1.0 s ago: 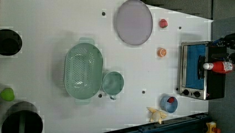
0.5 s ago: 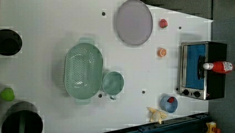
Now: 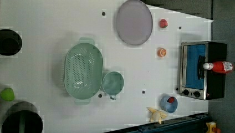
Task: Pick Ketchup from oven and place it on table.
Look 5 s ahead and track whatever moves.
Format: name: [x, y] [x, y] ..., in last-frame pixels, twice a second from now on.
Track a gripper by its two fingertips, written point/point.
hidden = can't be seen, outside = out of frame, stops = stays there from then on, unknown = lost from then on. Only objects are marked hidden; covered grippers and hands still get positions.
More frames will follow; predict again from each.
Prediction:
red ketchup bottle: [219, 67] [219, 67] [219, 67] [220, 68] [219, 68] [221, 66] [219, 69] [211, 66] [198, 62] [186, 58] [162, 69]
black robot gripper: outside outside outside [227, 61]/[226, 77] [226, 60]/[225, 76] [227, 59]/[227, 73] [226, 61]/[226, 75] [216, 57]/[218, 70] [202, 51]/[207, 63] [187, 44]/[196, 56] [163, 55]/[171, 66]

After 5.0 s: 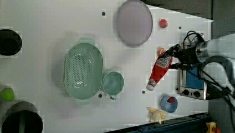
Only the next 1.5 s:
red ketchup bottle: [160, 70] [155, 72] [150, 75] [150, 74]
black robot gripper: [160, 56]/[169, 67] [154, 60]/[163, 70] [151, 62]/[159, 73] [184, 51]/[190, 67]

